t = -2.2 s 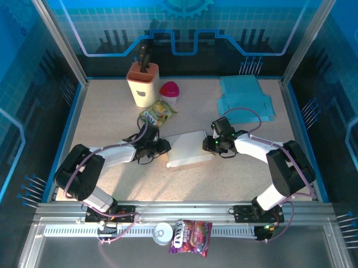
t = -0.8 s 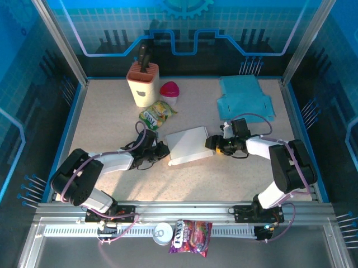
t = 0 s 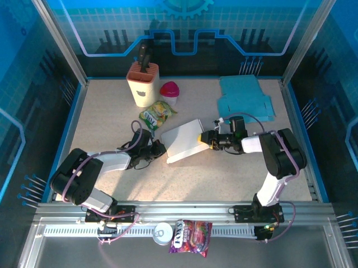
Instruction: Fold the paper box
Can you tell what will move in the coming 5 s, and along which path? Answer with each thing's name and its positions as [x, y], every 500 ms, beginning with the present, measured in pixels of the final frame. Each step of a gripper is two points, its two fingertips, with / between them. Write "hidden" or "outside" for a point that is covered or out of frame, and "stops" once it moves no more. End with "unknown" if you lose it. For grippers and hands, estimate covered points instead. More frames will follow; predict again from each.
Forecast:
white paper box: [185, 142] [186, 139] [191, 140] [193, 142] [190, 152] [187, 158] [185, 158] [182, 159] stops
robot's left gripper: [165, 150]/[165, 150] [160, 149]/[167, 148] [178, 146]/[186, 159] [184, 143]/[187, 151] [185, 147]/[187, 154] [177, 160]/[179, 167] [174, 157]/[176, 164] stops
robot's right gripper: [198, 140]/[202, 143] [200, 135]/[201, 137] [204, 134]/[205, 137] [208, 138]/[209, 142] [219, 128]/[223, 138] [222, 137]/[230, 136] [207, 150]/[217, 146] [201, 149]/[212, 146] [204, 144]/[214, 141] [201, 145]/[207, 143] [203, 146]/[206, 144]

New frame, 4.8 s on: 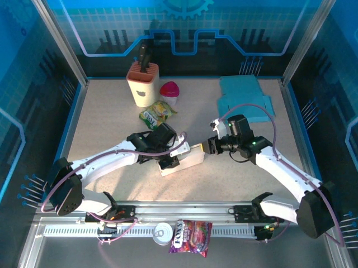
robot's left gripper: [176, 157]/[177, 162] [176, 157]/[177, 162] [176, 157]/[178, 162] [176, 157]/[178, 162] [177, 156]/[179, 161] [178, 154]/[180, 160] [179, 154]/[181, 159] [178, 151]/[181, 159] [175, 140]/[182, 152] [154, 147]/[161, 151] [156, 153]/[160, 155]

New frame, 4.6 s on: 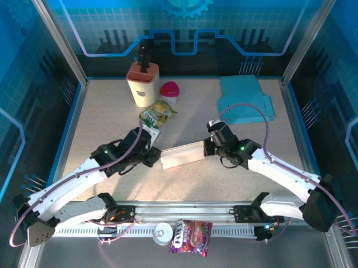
robot's left gripper: [153, 150]/[158, 152] [156, 153]/[160, 155] [158, 155]/[160, 156] [159, 154]/[159, 154] stops
robot's right gripper: [207, 143]/[207, 143] [207, 143]/[207, 143] [207, 143]/[207, 143] [207, 143]/[207, 143] [207, 143]/[207, 143] [207, 143]/[207, 143] [207, 143]/[207, 143] [208, 144]/[208, 144] [208, 147]/[217, 149] [206, 146]/[213, 156] [206, 142]/[208, 152]

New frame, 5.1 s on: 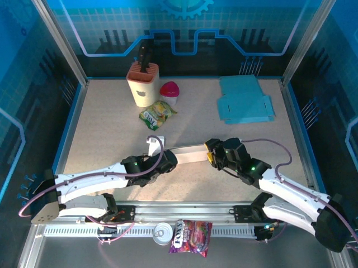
robot's left gripper: [162, 153]/[162, 153] [159, 155]/[166, 155] [148, 154]/[157, 149] [157, 153]/[163, 148] [156, 153]/[162, 148] [158, 153]/[163, 150] [159, 153]/[162, 151] [159, 153]/[162, 151] [161, 153]/[162, 152] [165, 160]/[166, 160] [159, 173]/[163, 172]
robot's right gripper: [206, 144]/[208, 153] [206, 145]/[208, 152] [206, 144]/[207, 151] [206, 144]/[207, 151] [206, 144]/[207, 151] [206, 144]/[207, 151] [206, 144]/[207, 151] [207, 144]/[210, 151] [209, 146]/[211, 152] [206, 145]/[211, 158] [211, 154]/[219, 165]

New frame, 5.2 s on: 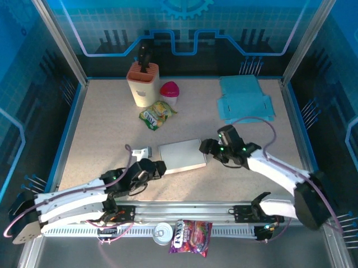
white paper box: [182, 157] [181, 157] [180, 157] [172, 156] [140, 159] [137, 161] stops
blue paper box blank: [245, 100] [245, 100] [245, 100] [245, 100] [245, 100] [245, 100] [243, 100] [232, 117] [229, 123] [228, 124] [214, 142]
robot's left gripper: [159, 166]/[164, 165] [148, 159]/[155, 159] [152, 161]/[159, 161] [145, 162]/[151, 163] [136, 164]/[142, 165] [157, 163]/[163, 164] [171, 161]/[177, 162] [171, 159]/[176, 160] [176, 167]/[182, 165] [188, 160]/[194, 158] [183, 164]/[188, 160]
robot's right gripper: [202, 148]/[213, 154] [192, 154]/[203, 154] [198, 149]/[211, 149] [189, 155]/[200, 155] [155, 156]/[163, 157] [217, 112]/[225, 118] [227, 116]/[235, 122] [216, 132]/[224, 138] [206, 141]/[213, 148] [223, 125]/[230, 132] [209, 146]/[215, 153]

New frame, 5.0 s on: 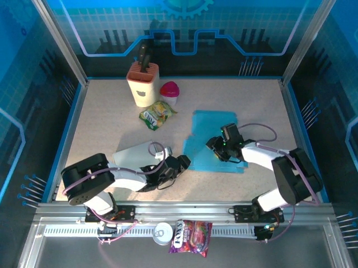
robot's left gripper: [183, 164]/[188, 160] [183, 165]/[187, 159] [182, 168]/[185, 162] [183, 164]/[185, 159] [179, 163]/[181, 158] [181, 160]/[182, 156] [175, 151]/[180, 144] [181, 140]/[187, 136] [185, 145]/[191, 142] [181, 142]/[188, 139] [180, 141]/[186, 138]
robot's right gripper: [209, 146]/[215, 153] [212, 143]/[218, 151] [208, 144]/[214, 151] [208, 145]/[214, 151] [208, 145]/[214, 151] [208, 145]/[214, 152] [218, 135]/[227, 142] [239, 143]/[248, 152] [238, 143]/[246, 152] [235, 137]/[243, 144] [234, 143]/[239, 147]

